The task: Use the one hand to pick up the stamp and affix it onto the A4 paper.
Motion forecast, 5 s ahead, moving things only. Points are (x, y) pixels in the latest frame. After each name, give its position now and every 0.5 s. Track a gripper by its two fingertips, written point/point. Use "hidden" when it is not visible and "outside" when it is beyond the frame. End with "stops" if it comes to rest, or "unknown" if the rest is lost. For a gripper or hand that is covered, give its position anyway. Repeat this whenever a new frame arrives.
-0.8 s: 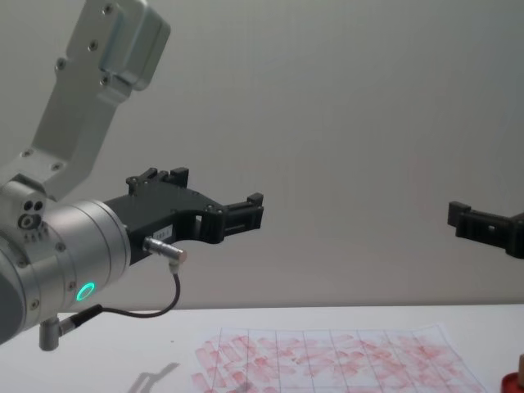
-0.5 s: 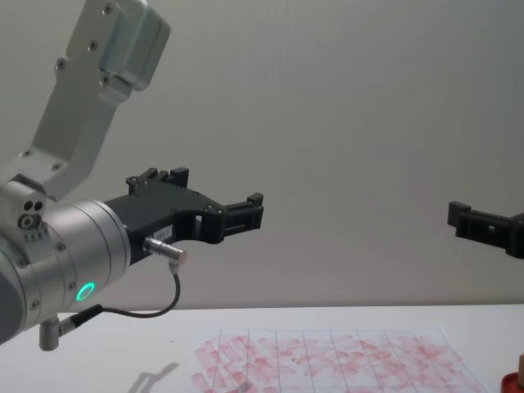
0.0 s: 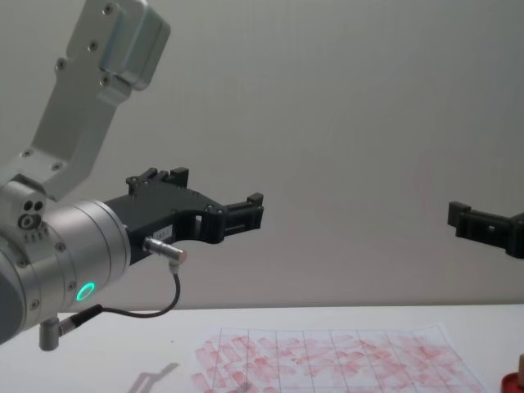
wooden stamp: (522, 372) (522, 372) (522, 372) (522, 372) (522, 372) (522, 372) (522, 372) (522, 372) (521, 372) (509, 350) (453, 321)
right gripper: (455, 214)/(522, 188) (455, 214)/(522, 188) outside outside outside (504, 363)/(522, 337) (498, 368)/(522, 342) (499, 372)/(522, 352) (505, 373)/(522, 362) (489, 348)/(511, 339) (432, 316)/(455, 308)

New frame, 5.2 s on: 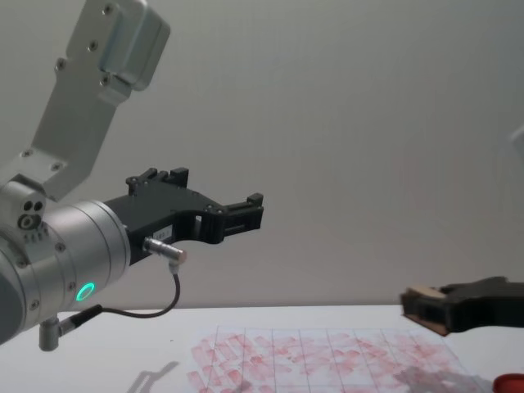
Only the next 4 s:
wooden stamp: (427, 310) (381, 346) (368, 377) (373, 337) (396, 309) (447, 300) (511, 323) (520, 348) (521, 365)
right gripper: (406, 304)/(429, 296) (359, 341)/(382, 333) (350, 376)/(373, 366) (353, 334)/(376, 326) (375, 305)/(398, 297) (426, 295)/(449, 287) (491, 319)/(514, 311) (510, 347)/(522, 338) (506, 355)/(522, 338)

